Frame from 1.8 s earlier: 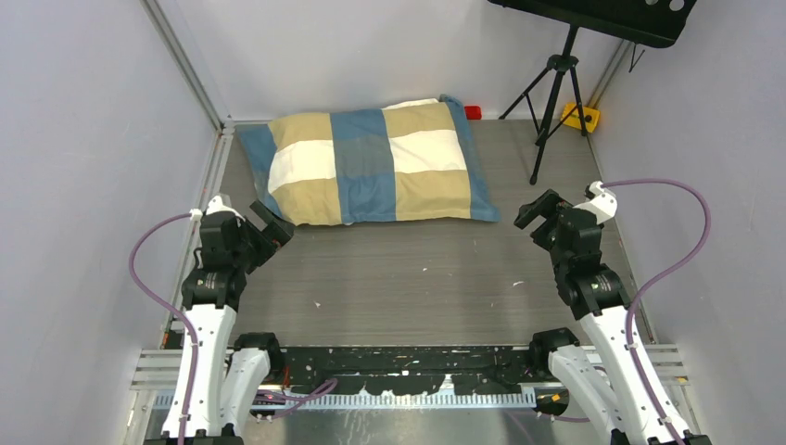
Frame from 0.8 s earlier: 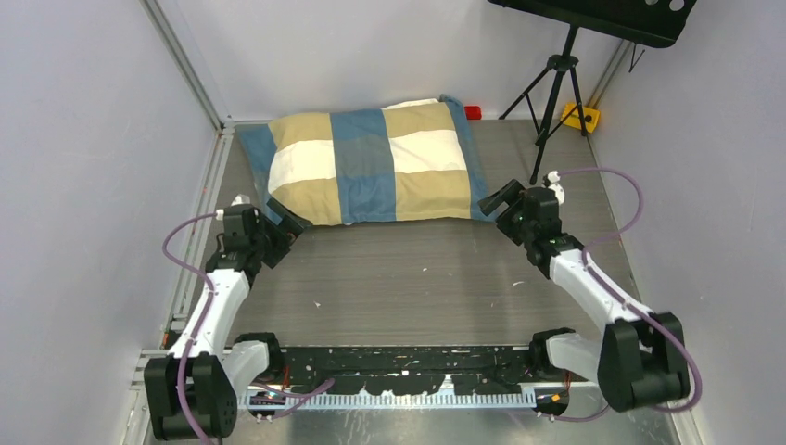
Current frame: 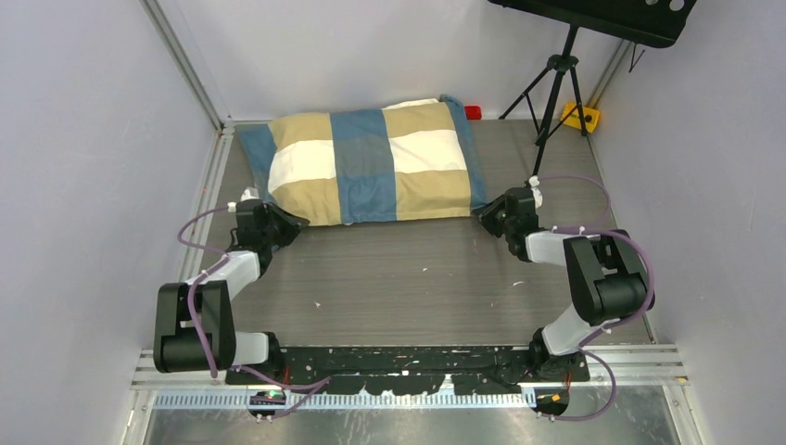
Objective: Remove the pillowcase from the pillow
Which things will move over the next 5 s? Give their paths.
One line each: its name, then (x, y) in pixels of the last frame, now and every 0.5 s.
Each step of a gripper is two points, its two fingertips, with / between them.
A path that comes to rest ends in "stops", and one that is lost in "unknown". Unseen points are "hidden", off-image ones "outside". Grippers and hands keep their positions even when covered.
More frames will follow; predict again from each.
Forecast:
blue, tan and white checked pillowcase: (368, 163) (378, 175) (388, 212) (402, 277) (404, 288) (404, 287) (403, 269) (407, 214) (406, 209) (427, 198) (451, 192)
robot's left gripper: (305, 222)/(306, 220) (289, 189)/(289, 189) (258, 165)/(258, 165) (288, 163)/(308, 136) (275, 211)/(300, 192) (308, 280)/(333, 260) (328, 288)/(348, 268) (338, 219)/(358, 202) (320, 207)/(348, 197) (375, 215)/(404, 224) (411, 203)/(438, 220)
robot's right gripper: (473, 212)/(476, 214) (493, 172)/(493, 172) (539, 133)/(539, 133) (500, 103)/(532, 118) (465, 177)/(498, 184) (481, 254)/(515, 266) (470, 255)/(501, 269) (467, 171)/(494, 185) (487, 178)/(519, 189) (494, 194)/(526, 206) (497, 196)/(529, 208)

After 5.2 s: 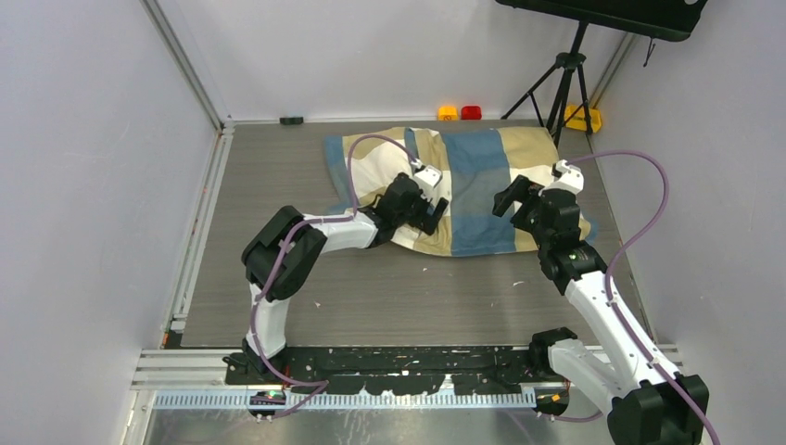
blue, tan and white checked pillowcase: (457, 192) (459, 196) (458, 201) (457, 203) (457, 203) (457, 203) (457, 203) (457, 203) (457, 203) (444, 204) (441, 208)
black tripod music stand: (581, 63) (596, 60) (597, 60) (597, 60) (597, 60) (597, 60) (597, 60) (597, 60) (597, 60) (594, 61) (591, 65)
robot's left gripper: (414, 201)/(441, 219) (416, 209)/(442, 232) (360, 203)/(394, 220) (311, 228)/(344, 224) (318, 239)/(344, 231) (336, 240)/(358, 224) (360, 224)/(383, 214) (374, 221)/(398, 212) (392, 218)/(399, 216) (356, 223)/(357, 223) (344, 239)/(367, 235)
robot's right gripper: (497, 196)/(529, 208) (496, 200)/(528, 212) (489, 199)/(523, 210) (425, 229)/(461, 225) (408, 229)/(442, 224) (424, 213)/(452, 211) (416, 215)/(446, 211) (444, 212)/(455, 211) (446, 211)/(447, 211) (464, 214)/(465, 214) (448, 223)/(449, 223)

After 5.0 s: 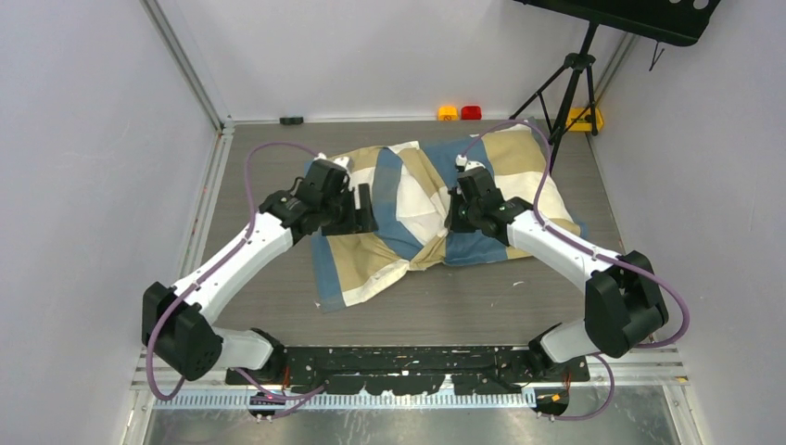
blue, tan and white checked pillowcase: (441, 208) (441, 208) (439, 208) (425, 214) (424, 219) (424, 220) (424, 220) (426, 215) stops
white pillow with yellow edge: (443, 205) (443, 205) (441, 206) (426, 208) (426, 213) (426, 214) (426, 214) (433, 206) (437, 206) stops
robot's left gripper: (349, 229)/(376, 227) (365, 205)/(400, 205) (346, 218)/(363, 216) (344, 237)/(345, 237) (351, 242)/(352, 242) (351, 247)/(351, 247) (346, 245)/(347, 245) (348, 235)/(348, 235) (360, 252)/(375, 247) (376, 269)/(378, 268) (368, 282)/(368, 282)
robot's right gripper: (447, 224)/(447, 224) (444, 225)/(444, 225) (447, 224)/(447, 224) (434, 226)/(443, 225) (359, 226)/(389, 213) (361, 242)/(389, 228) (382, 223)/(383, 223) (410, 203)/(410, 203) (403, 201)/(403, 201) (399, 199)/(399, 199) (403, 190)/(403, 190)

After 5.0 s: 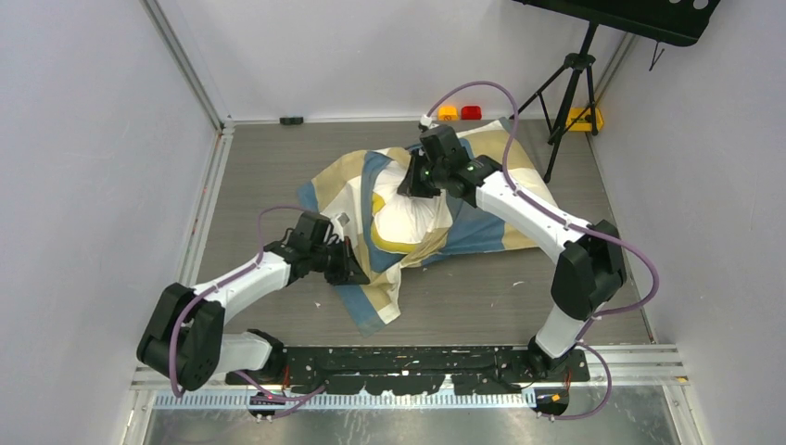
blue, tan and white checked pillowcase: (429, 214) (425, 207) (425, 210) (431, 218) (432, 220) (431, 220) (437, 223) (445, 232) (451, 241) stops
white pillow with yellow edge: (441, 207) (444, 207) (445, 211) (445, 215) (445, 216) (444, 216) (439, 218) (431, 224) (423, 236) (416, 245) (412, 245)
robot's left gripper: (368, 282)/(369, 282) (351, 259)/(351, 259) (330, 249)/(343, 246) (330, 221)/(359, 223) (355, 194)/(380, 199) (364, 191)/(383, 194) (336, 184)/(341, 184) (342, 200)/(343, 200) (343, 217)/(354, 209) (296, 228)/(323, 209) (306, 257)/(333, 238)
robot's right gripper: (402, 190)/(402, 190) (424, 186)/(425, 186) (422, 194)/(422, 194) (418, 202)/(419, 202) (417, 204)/(418, 204) (416, 207)/(416, 207) (418, 215)/(419, 215) (423, 211)/(423, 211) (399, 184)/(406, 186) (413, 193)/(440, 194) (382, 232)/(412, 225)

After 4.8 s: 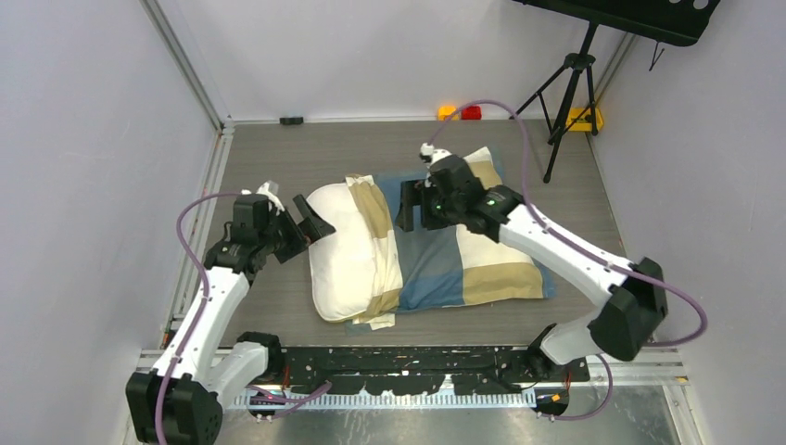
blue, tan and white checked pillowcase: (452, 243) (452, 243) (448, 242) (441, 238) (438, 244) (429, 248) (397, 240) (375, 230) (372, 229) (372, 229) (390, 224)
white pillow with yellow edge: (413, 245) (412, 245) (405, 239) (395, 230) (392, 235) (391, 239) (358, 229) (335, 223) (334, 221) stops
robot's left gripper: (307, 246)/(333, 228) (316, 270)/(341, 251) (335, 253)/(336, 252) (311, 237)/(311, 236) (307, 236)/(308, 235) (308, 233)/(309, 232) (285, 225)/(286, 224) (258, 225)/(259, 223) stops
robot's right gripper: (396, 223)/(426, 219) (375, 242)/(398, 235) (414, 240)/(414, 240) (468, 214)/(468, 214) (460, 223)/(492, 230) (439, 235)/(467, 242) (425, 212)/(457, 217) (452, 285)/(480, 292) (436, 279)/(464, 282) (433, 280)/(454, 278) (467, 256)/(467, 256)

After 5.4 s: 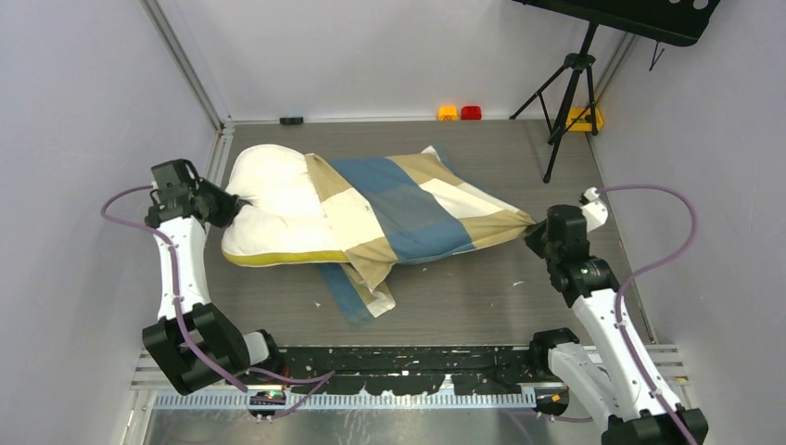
blue, tan and white checked pillowcase: (407, 219) (420, 218) (421, 230) (420, 232) (435, 230) (443, 230) (450, 229) (462, 231) (476, 234) (483, 235) (485, 234)
white pillow with yellow edge: (336, 210) (333, 218) (332, 232) (344, 225) (360, 223) (368, 230) (371, 233) (371, 232) (367, 232) (362, 232) (361, 230)
robot's left gripper: (244, 206)/(245, 205) (239, 227)/(240, 226) (239, 230)/(239, 229) (260, 216)/(261, 215) (284, 215)/(285, 214) (293, 237)/(294, 236) (294, 239)/(295, 239) (291, 241)/(292, 240) (276, 245)/(277, 245) (266, 247)/(267, 247) (259, 253)/(276, 244)
robot's right gripper: (531, 230)/(531, 230) (553, 232)/(553, 232) (550, 235)/(550, 235) (503, 213)/(523, 233) (458, 189)/(486, 196) (377, 204)/(408, 193) (362, 208)/(391, 193) (433, 178)/(463, 173) (482, 175)/(516, 178) (488, 176)/(521, 184) (439, 160)/(473, 162)

